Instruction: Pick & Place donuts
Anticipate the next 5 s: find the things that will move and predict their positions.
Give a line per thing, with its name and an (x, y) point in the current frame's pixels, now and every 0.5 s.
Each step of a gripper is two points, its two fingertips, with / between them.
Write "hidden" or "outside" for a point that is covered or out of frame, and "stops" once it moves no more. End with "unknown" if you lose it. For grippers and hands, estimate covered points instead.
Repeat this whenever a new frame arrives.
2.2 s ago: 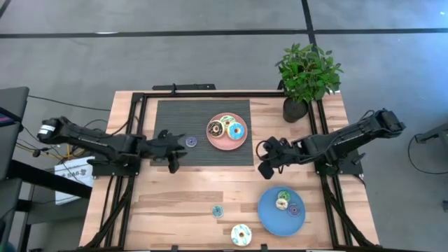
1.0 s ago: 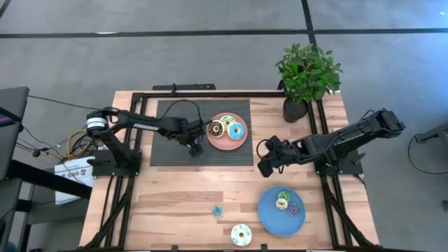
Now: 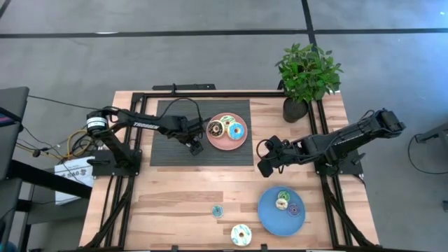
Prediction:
small purple donut: hidden hidden hidden (227, 171) hidden hidden hidden hidden (270, 200) stops
robot's left gripper: (190, 136)/(197, 145) (191, 137)/(196, 144) (191, 138)/(196, 143) (214, 155)/(220, 160) (253, 179)/(257, 189) (272, 194)/(273, 204) (270, 194)/(272, 204) (271, 191)/(273, 206) (258, 177)/(260, 187) (239, 196)/(239, 196) (219, 200)/(219, 200)
robot's right gripper: (262, 158)/(262, 158) (262, 158)/(262, 158) (262, 158)/(262, 158) (273, 160)/(273, 160) (289, 156)/(289, 156) stops

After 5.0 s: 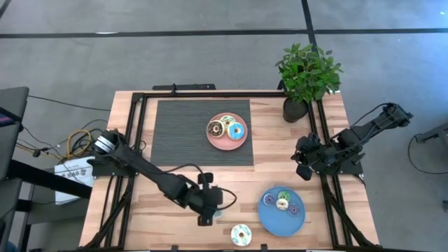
large white donut with blue stripes: (242, 235) (242, 235) (242, 235) (242, 235) (242, 235) hidden hidden hidden hidden hidden (227, 198)
robot's left gripper: (219, 200)/(219, 200) (218, 201)/(218, 201) (201, 187)/(201, 187) (193, 187)/(193, 187) stops
robot's right gripper: (292, 158)/(292, 158) (274, 161)/(274, 161) (248, 180)/(248, 180) (245, 206)/(245, 206) (243, 226)/(247, 216) (243, 233)/(247, 221) (242, 233)/(245, 222) (244, 236)/(246, 225) (244, 233)/(245, 226) (242, 232)/(243, 228) (231, 193)/(232, 189)

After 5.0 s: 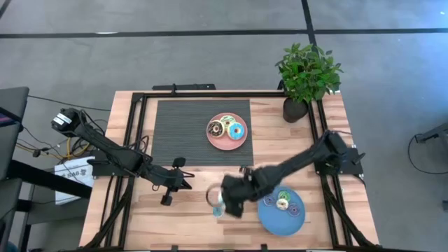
large white donut with blue stripes: (227, 198) hidden (227, 140) (227, 140) (227, 140) (227, 140) (227, 140) (227, 140) hidden (227, 140) (227, 140)
robot's left gripper: (192, 189)/(192, 189) (195, 186)/(195, 186) (197, 181)/(197, 181) stops
robot's right gripper: (231, 193)/(232, 189) (227, 139)/(229, 135) (228, 134)/(230, 131) (228, 134)/(230, 131) (228, 134)/(229, 132) (228, 136)/(230, 133) (229, 137)/(231, 132) (228, 135)/(233, 126) (231, 140)/(238, 130) (223, 163)/(230, 154) (218, 170)/(224, 161)

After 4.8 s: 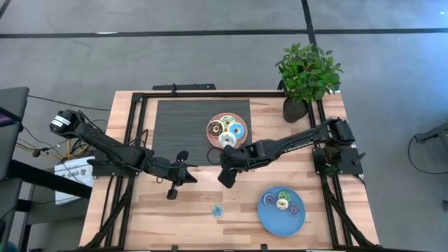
robot's left gripper: (198, 181)/(198, 181) (198, 181)/(198, 181) (198, 180)/(198, 180) (198, 180)/(198, 180) (196, 183)/(196, 183) (191, 168)/(191, 168) (186, 172)/(186, 172) stops
robot's right gripper: (223, 171)/(229, 162) (213, 167)/(219, 159) (211, 167)/(217, 159) (211, 166)/(217, 158) (224, 191)/(229, 179) (230, 218)/(230, 205) (223, 219)/(223, 207) (222, 218)/(222, 205) (222, 219)/(223, 206) (222, 220)/(223, 203) (221, 221)/(221, 202)

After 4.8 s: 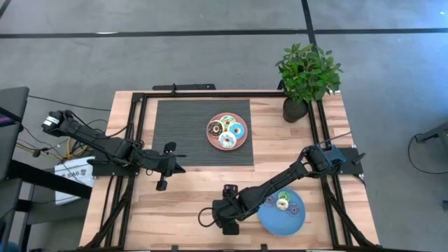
robot's right gripper: (223, 221)/(224, 201) (219, 222)/(218, 203) (218, 222)/(217, 203) (219, 221)/(216, 201) (219, 219)/(216, 203) (217, 221)/(216, 207) (218, 221)/(216, 207) (219, 220)/(217, 207) (219, 220)/(218, 207) (220, 218)/(219, 208) (229, 206)/(229, 197)

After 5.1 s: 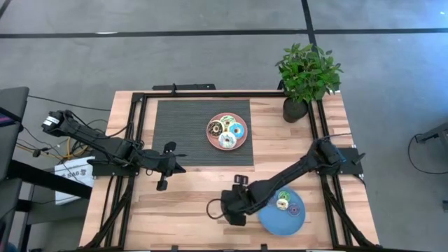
robot's left gripper: (186, 172)/(186, 172) (186, 172)/(186, 172) (186, 171)/(186, 171) (188, 171)/(188, 171) (192, 164)/(192, 164) (191, 153)/(191, 153) (176, 143)/(176, 143) (171, 144)/(171, 144) (175, 148)/(175, 148) stops
robot's right gripper: (231, 205)/(232, 196) (261, 212)/(264, 205) (268, 219)/(274, 210) (269, 220)/(276, 209) (253, 191)/(256, 183) (254, 168)/(254, 168) (252, 157)/(252, 157) (245, 155)/(245, 155) (244, 157)/(244, 157) stops

